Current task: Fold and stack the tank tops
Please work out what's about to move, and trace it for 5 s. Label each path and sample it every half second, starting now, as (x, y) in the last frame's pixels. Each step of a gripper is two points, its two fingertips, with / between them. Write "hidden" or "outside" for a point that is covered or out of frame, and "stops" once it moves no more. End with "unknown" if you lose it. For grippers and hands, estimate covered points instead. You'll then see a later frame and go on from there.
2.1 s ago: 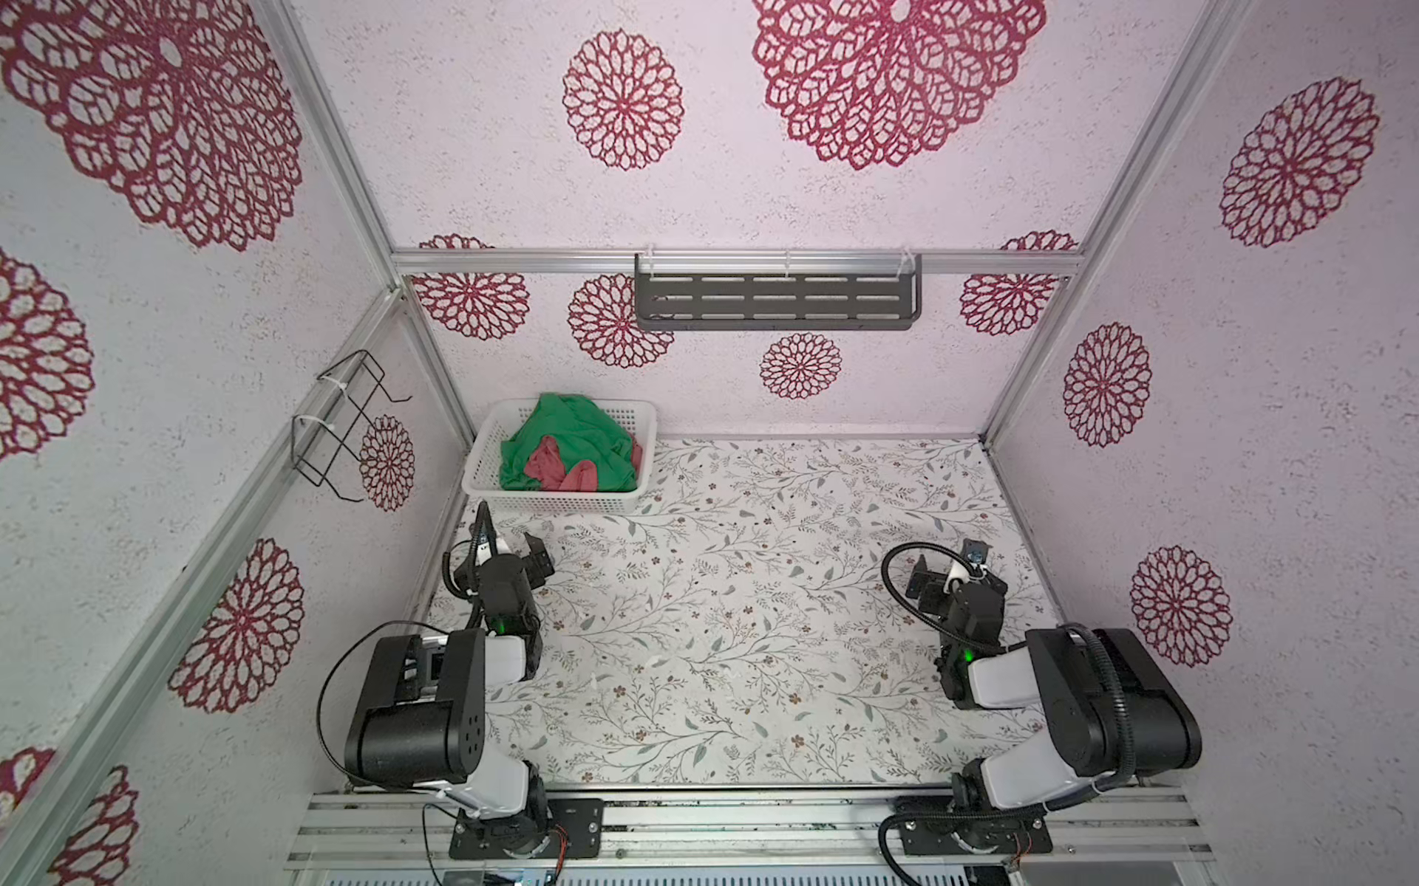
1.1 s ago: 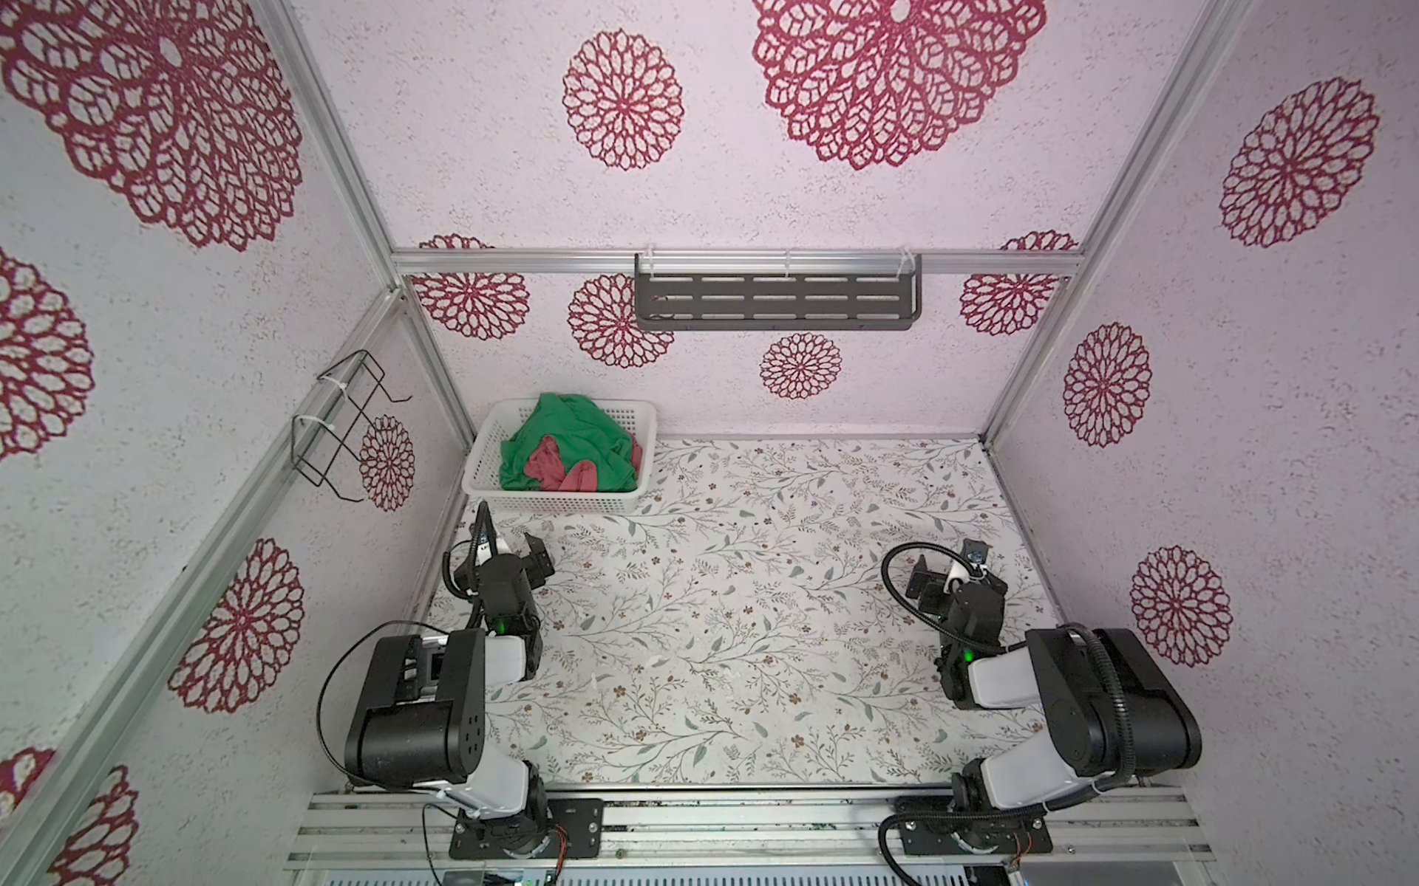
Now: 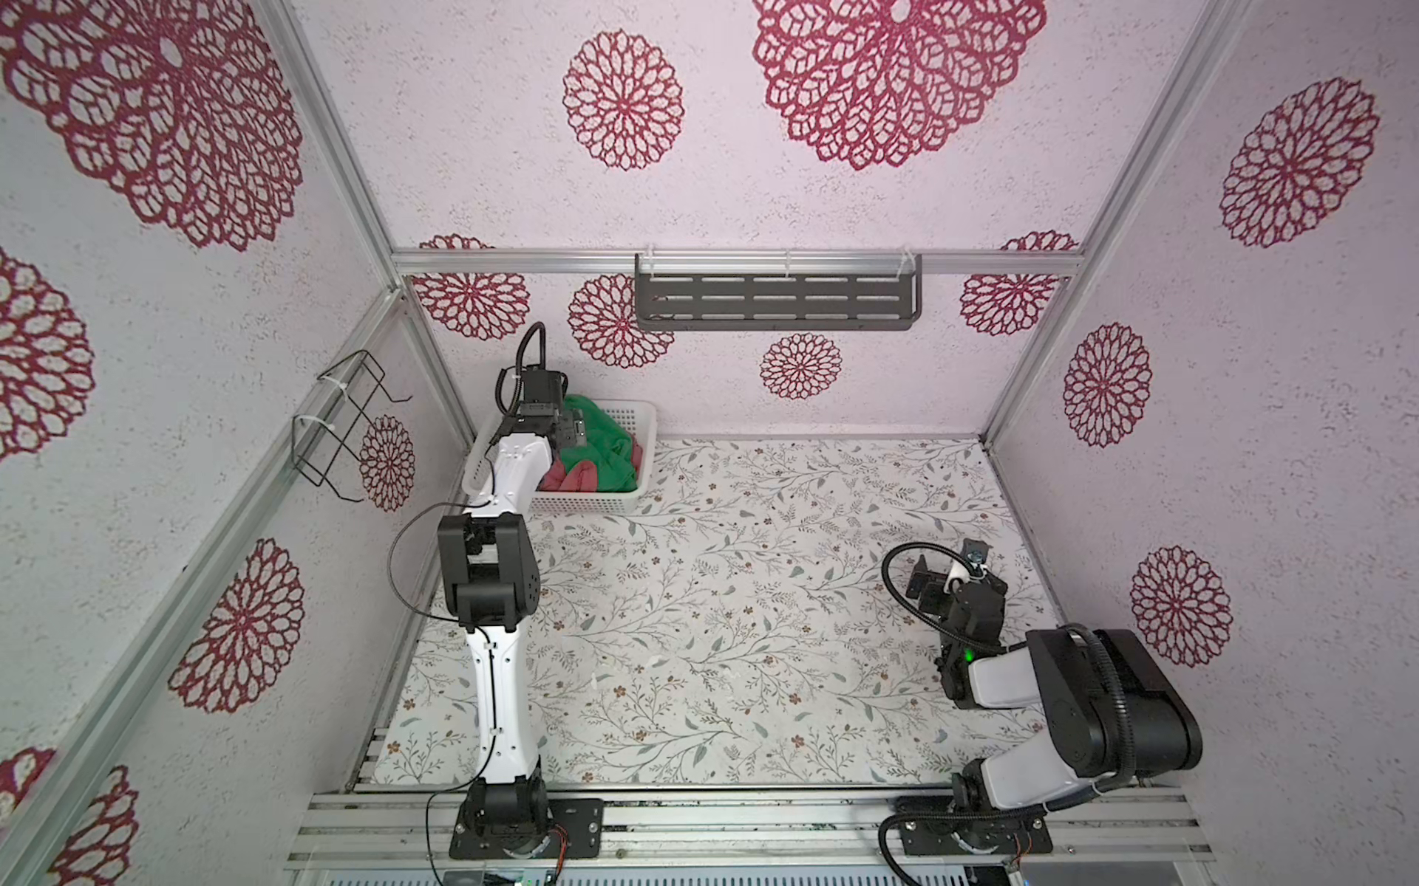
green tank top: (570, 443) (576, 443) (592, 441) (603, 443) (588, 459) (585, 464) (585, 465) (585, 465) (590, 463) (602, 461) (660, 470)
robot's left gripper: (520, 431)/(567, 425) (547, 434)/(563, 431) (571, 401)/(576, 400) (577, 426)/(584, 426) (512, 439)/(561, 431) (566, 440)/(603, 441) (580, 476)/(580, 476) (553, 432)/(582, 431) (566, 476)/(566, 476) (563, 408)/(563, 408) (657, 350)/(658, 350)
robot's right gripper: (927, 555)/(983, 566) (942, 503)/(1008, 512) (900, 556)/(958, 559) (891, 567)/(945, 571) (887, 577)/(941, 581) (884, 582)/(937, 586) (885, 584)/(938, 590) (879, 583)/(931, 589) (879, 584)/(931, 590) (872, 588)/(924, 593) (866, 578)/(917, 583)

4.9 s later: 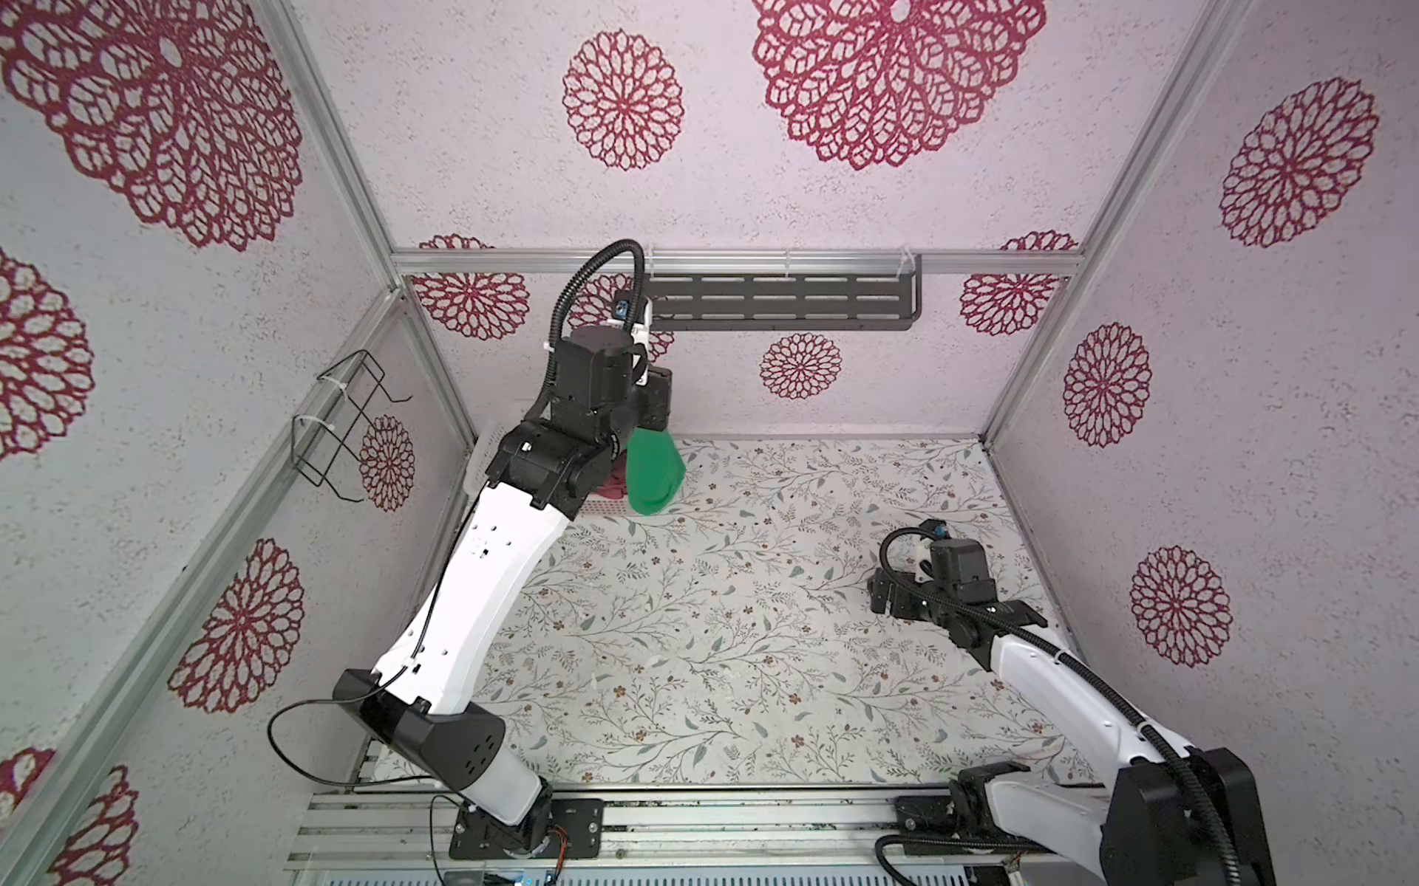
green tank top: (650, 463) (701, 496) (743, 521) (752, 546) (752, 556) (752, 556) (756, 558) (769, 566) stops
robot's left gripper: (643, 366)/(643, 366) (688, 314)/(689, 314) (774, 392)/(774, 392) (774, 532)/(794, 539) (614, 463)/(639, 460) (615, 478)/(615, 478) (543, 471)/(579, 464) (665, 502)/(693, 500) (700, 526)/(725, 524) (729, 551)/(730, 551) (729, 535)/(729, 535)
robot's right gripper: (871, 580)/(922, 585) (875, 561)/(922, 570) (889, 567)/(935, 580) (878, 585)/(918, 598) (818, 586)/(854, 592) (765, 624)/(790, 625) (812, 624)/(812, 624) (883, 647)/(897, 651) (850, 610)/(868, 615) (784, 541)/(803, 542) (800, 550)/(800, 550)

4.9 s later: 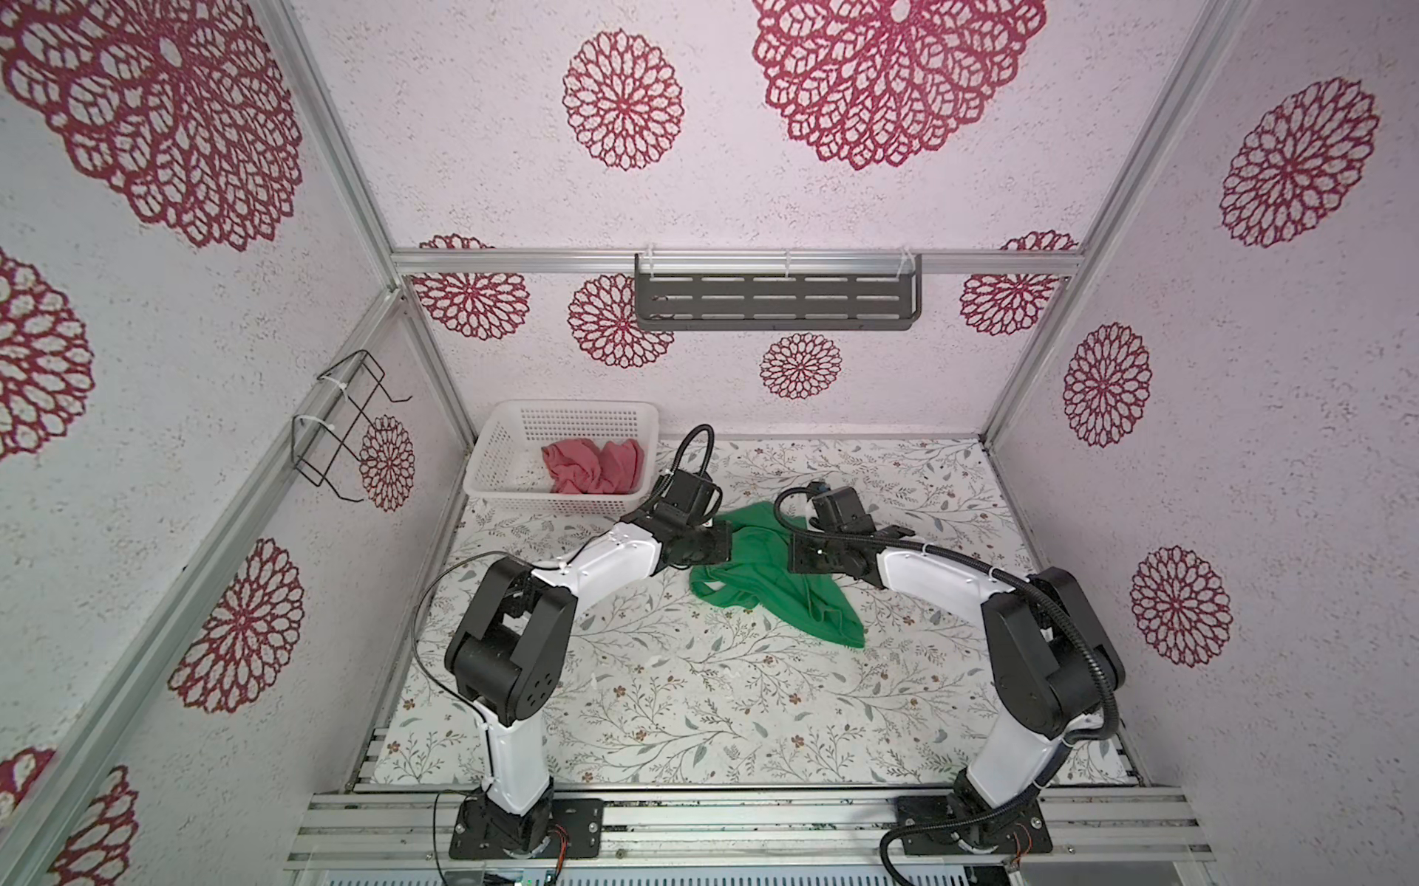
green tank top: (769, 567) (780, 581) (789, 596) (792, 600) (792, 600) (794, 603) (799, 608) (796, 609) (796, 609) (796, 609) (777, 555)
robot's left gripper: (727, 547)/(727, 547) (724, 545)/(730, 545) (722, 557)/(738, 555) (722, 573)/(736, 572) (722, 589)/(732, 588) (727, 579)/(727, 579) (732, 594)/(733, 594) (718, 650)/(743, 652) (705, 634)/(733, 632) (733, 646)/(733, 646) (747, 492)/(748, 492)
robot's right gripper: (792, 549)/(792, 549) (830, 576)/(830, 576) (870, 628)/(896, 635) (867, 624)/(894, 631) (865, 636)/(891, 644) (852, 678)/(853, 679) (886, 655)/(886, 655) (893, 658)/(893, 658) (893, 661)/(893, 661) (892, 664)/(892, 664) (899, 518)/(899, 518)

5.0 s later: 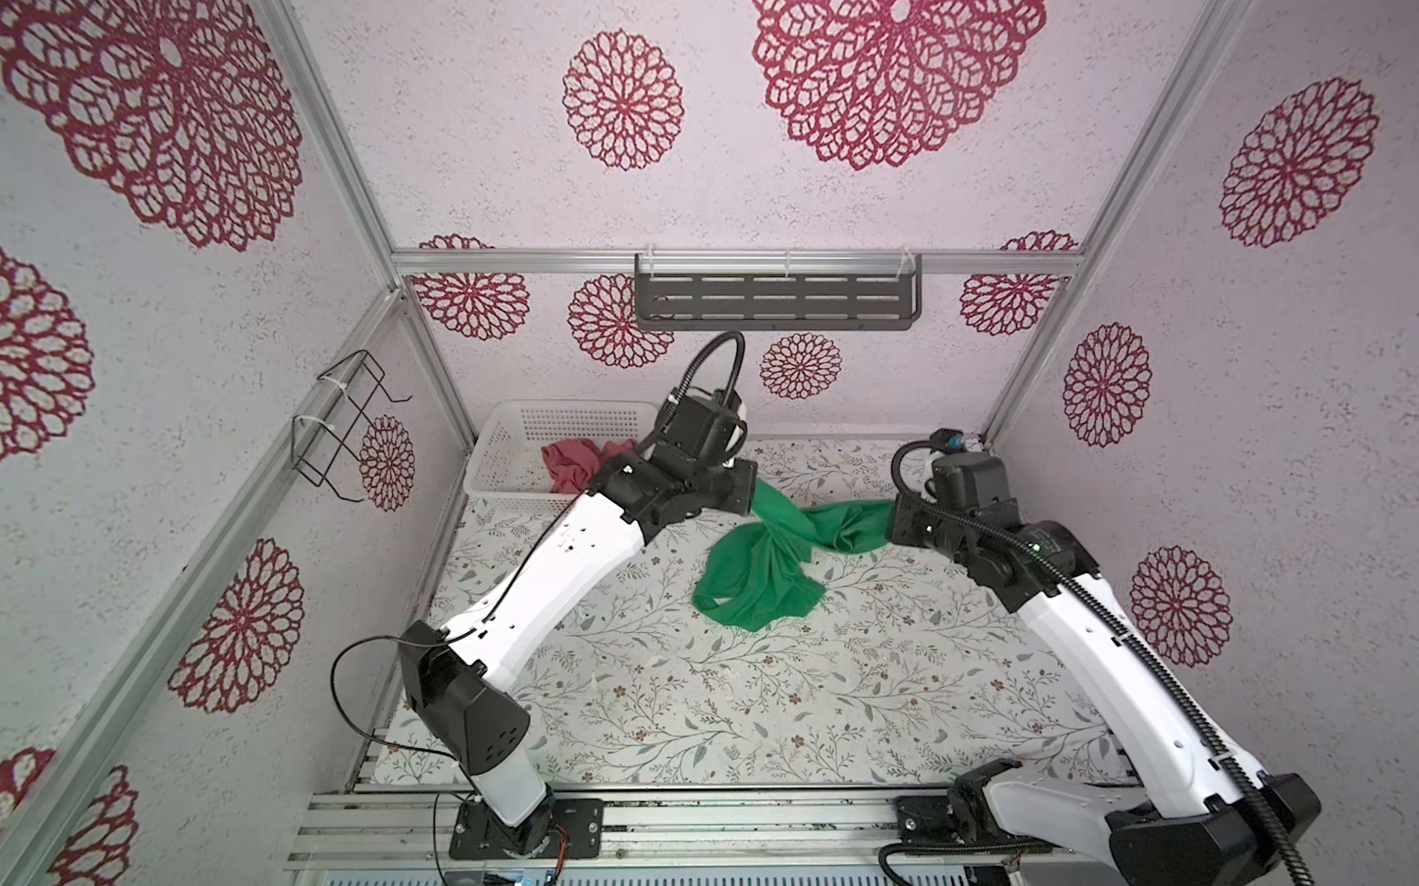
green tank top: (776, 552) (772, 502) (764, 475) (761, 481) (785, 503) (759, 620) (753, 617) (746, 614) (736, 610) (725, 597) (719, 583)
robot's left gripper: (742, 479)/(742, 479) (630, 363)/(631, 363) (614, 385)/(614, 385) (640, 355)/(641, 355) (606, 427)/(607, 427) (632, 463)/(632, 463) (644, 427)/(681, 435) (669, 569)/(697, 574) (662, 582)/(681, 582) (686, 513)/(703, 514) (656, 530)/(684, 532)
robot's right gripper: (902, 507)/(902, 507) (973, 387)/(973, 387) (914, 390)/(914, 390) (902, 383)/(902, 383) (978, 430)/(978, 430) (882, 477)/(882, 477) (854, 463)/(882, 465) (839, 558)/(847, 558) (829, 583)/(831, 583) (784, 668)/(797, 669) (875, 576)/(876, 577)

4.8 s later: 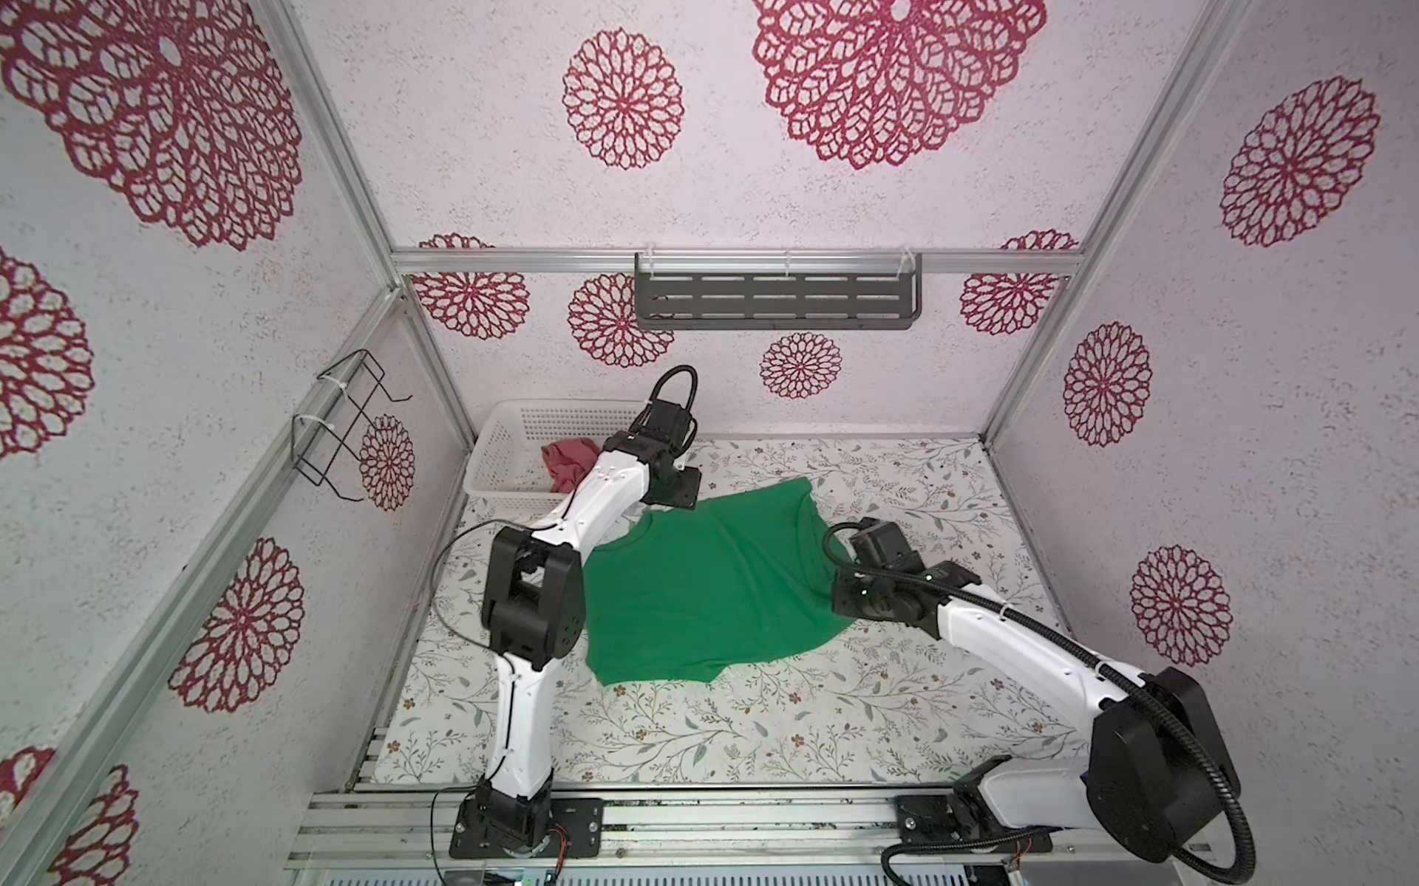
robot's left gripper: (668, 494)/(695, 498) (643, 606)/(670, 606) (608, 594)/(633, 590) (600, 571)/(625, 568) (604, 556)/(633, 555) (613, 607)/(641, 605) (626, 580)/(653, 580) (653, 632)/(680, 633) (637, 616)/(668, 617) (636, 679)/(664, 676) (665, 686)/(666, 686)
robot's right gripper: (833, 593)/(845, 595) (855, 553)/(855, 553) (837, 598)/(837, 598) (890, 674)/(900, 676) (849, 648)/(856, 650) (860, 657)/(868, 658) (841, 630)/(853, 632) (866, 673)/(880, 675) (858, 659)/(880, 663) (853, 687)/(859, 688) (868, 687)/(868, 687)

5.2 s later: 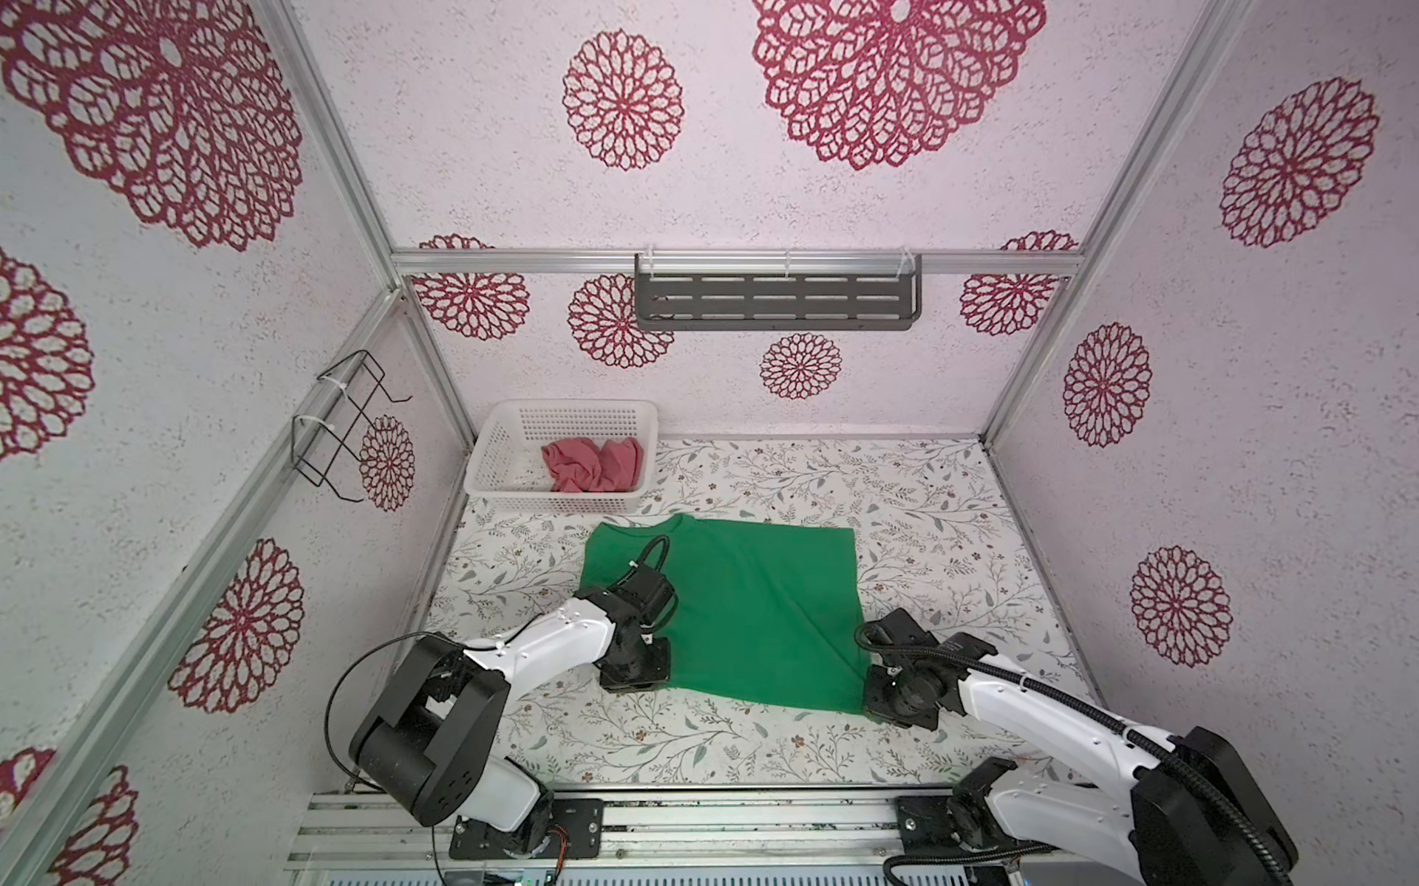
robot's left gripper: (652, 687)/(653, 687) (630, 679)/(655, 677) (634, 693)/(658, 690) (633, 698)/(658, 695) (628, 691)/(658, 686) (641, 705)/(669, 694) (657, 699)/(669, 693) (650, 701)/(651, 700) (647, 657)/(647, 657) (651, 625)/(651, 625) (624, 587)/(653, 587)
robot's right gripper: (875, 704)/(876, 704) (865, 697)/(881, 703) (845, 657)/(862, 661) (874, 658)/(897, 662) (864, 674)/(889, 680) (849, 723)/(867, 730) (847, 725)/(857, 729) (856, 723)/(856, 723) (860, 691)/(860, 691) (854, 650)/(854, 650) (850, 595)/(867, 595)

